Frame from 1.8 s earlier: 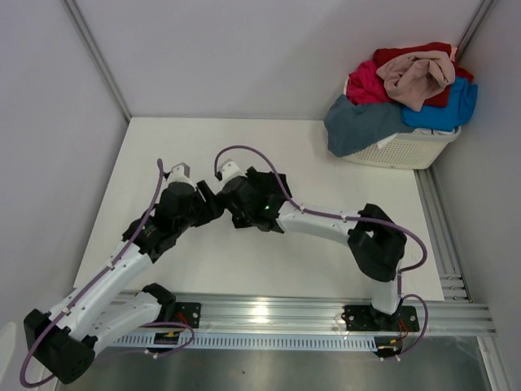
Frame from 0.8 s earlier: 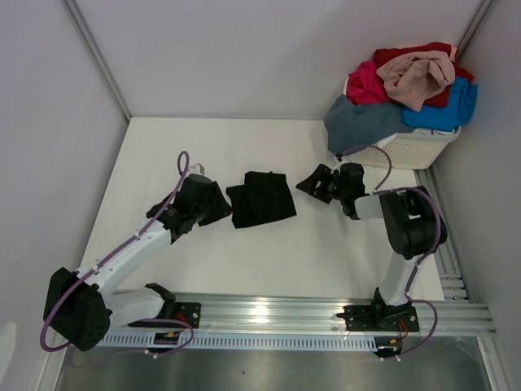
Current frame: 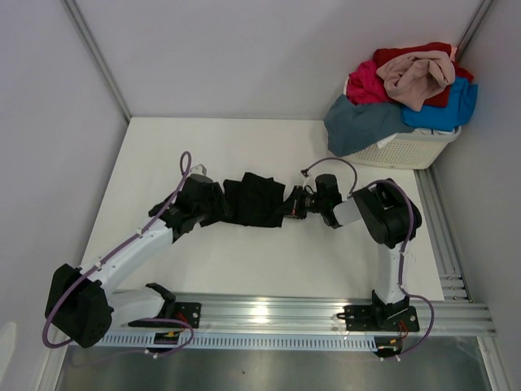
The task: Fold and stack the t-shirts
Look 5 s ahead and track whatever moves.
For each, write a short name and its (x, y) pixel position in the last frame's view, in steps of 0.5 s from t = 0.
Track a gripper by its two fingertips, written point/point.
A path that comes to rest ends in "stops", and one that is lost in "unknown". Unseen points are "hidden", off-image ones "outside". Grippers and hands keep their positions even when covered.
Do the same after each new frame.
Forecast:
black t-shirt: (253, 202) (255, 215) (278, 217) (278, 217) (278, 217) (275, 217) (275, 217) (275, 217) (275, 217) (280, 217) (283, 216)
robot's left gripper: (218, 216)/(232, 210) (229, 218)/(241, 213) (236, 219)/(248, 215) (241, 218)/(251, 214) (235, 211)/(245, 207) (229, 215)/(239, 211) (229, 214)/(239, 210) (233, 224)/(254, 217) (245, 220)/(267, 213) (256, 221)/(278, 217) (274, 230)/(274, 230)
robot's right gripper: (274, 212)/(274, 212) (274, 221)/(274, 221) (292, 224)/(306, 221) (297, 205)/(311, 203) (286, 216)/(286, 216) (259, 225)/(263, 224) (255, 219)/(266, 215) (270, 202)/(287, 194) (289, 214)/(307, 208) (295, 209)/(313, 203) (300, 205)/(318, 200)

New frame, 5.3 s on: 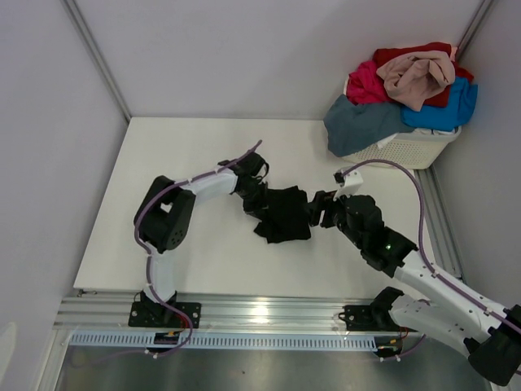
black t-shirt: (283, 214) (234, 166) (182, 144) (158, 139) (152, 141) (152, 149) stops
robot's left gripper: (268, 220)/(268, 220) (228, 167)/(228, 167) (175, 139)/(175, 139) (148, 130)/(148, 130) (151, 142)/(152, 139) (160, 181)/(164, 172) (156, 179)/(156, 178) (156, 158)/(158, 157) (171, 148)/(173, 148) (146, 162)/(165, 172) (146, 172)/(161, 180)
robot's right gripper: (304, 205)/(322, 201) (311, 207)/(328, 203) (312, 214)/(329, 211) (309, 221)/(326, 220) (299, 217)/(317, 215) (297, 210)/(316, 208) (306, 209)/(324, 206) (310, 211)/(328, 207) (315, 212)/(334, 207) (313, 215)/(332, 209) (317, 216)/(336, 210)

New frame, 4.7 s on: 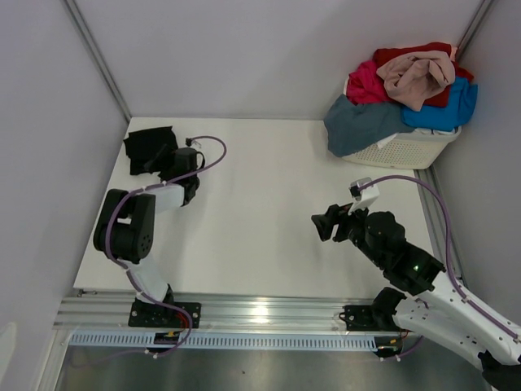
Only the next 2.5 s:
robot's left gripper: (147, 165)/(168, 176) (148, 172)/(153, 174) (157, 170)/(162, 172) (137, 154)/(164, 154) (130, 156)/(158, 148) (150, 169)/(179, 161)
robot's right gripper: (313, 216)/(332, 210) (319, 214)/(339, 208) (315, 208)/(336, 203) (316, 199)/(340, 196) (318, 196)/(343, 195) (320, 192)/(346, 193)

